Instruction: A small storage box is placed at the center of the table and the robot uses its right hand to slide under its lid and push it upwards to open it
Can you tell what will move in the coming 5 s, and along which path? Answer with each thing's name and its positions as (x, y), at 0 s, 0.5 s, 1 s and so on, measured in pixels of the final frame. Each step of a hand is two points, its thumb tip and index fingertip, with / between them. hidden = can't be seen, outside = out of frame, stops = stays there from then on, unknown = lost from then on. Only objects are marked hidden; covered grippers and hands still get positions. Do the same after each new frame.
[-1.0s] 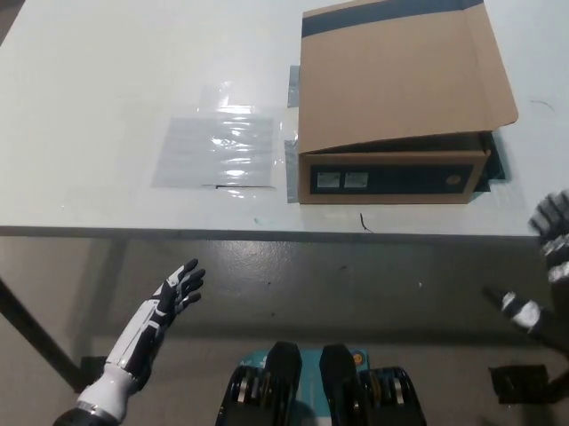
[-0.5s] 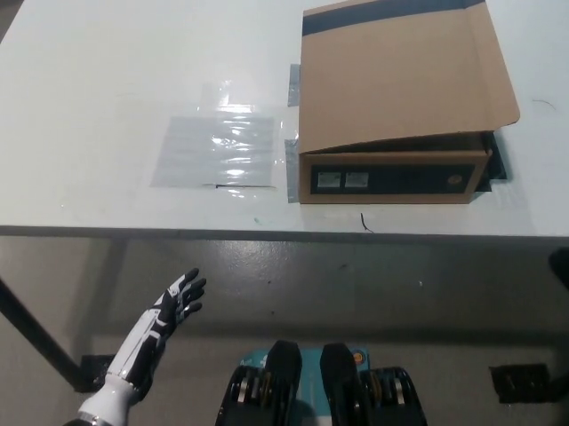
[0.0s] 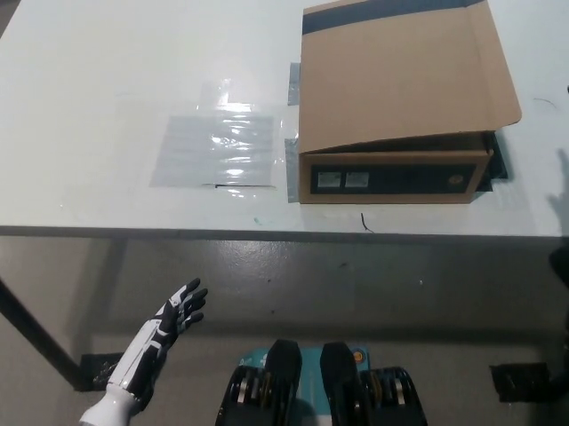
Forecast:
brown cardboard box lid: (402, 73) (402, 73) (400, 74) (399, 74) (400, 72) (400, 71) (400, 71) (400, 56) (399, 48) (373, 39) (276, 37)
right robot hand: (567, 164)/(567, 88) (541, 153)/(525, 69) (527, 159)/(511, 79) (533, 161)/(517, 83) (551, 162)/(539, 83) (526, 167)/(514, 91) (508, 165)/(491, 91) (485, 156)/(469, 83) (470, 148)/(453, 74) (407, 143)/(386, 68) (307, 151)/(271, 78)

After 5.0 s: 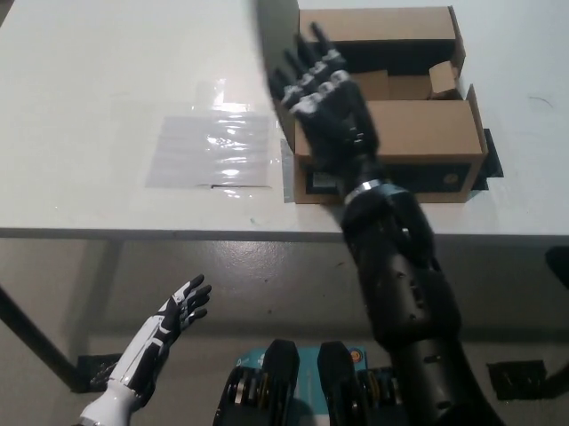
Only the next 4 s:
brown cardboard box lid: (276, 37) (197, 68) (199, 55) (201, 74) (200, 54) (199, 59) stops
right robot hand: (307, 151)/(271, 78) (177, 146)/(207, 120) (171, 141)/(202, 110) (163, 174)/(200, 140) (178, 160)/(217, 104) (283, 169)/(322, 66) (498, 289)/(560, 153) (469, 319)/(520, 253) (437, 343)/(481, 296)

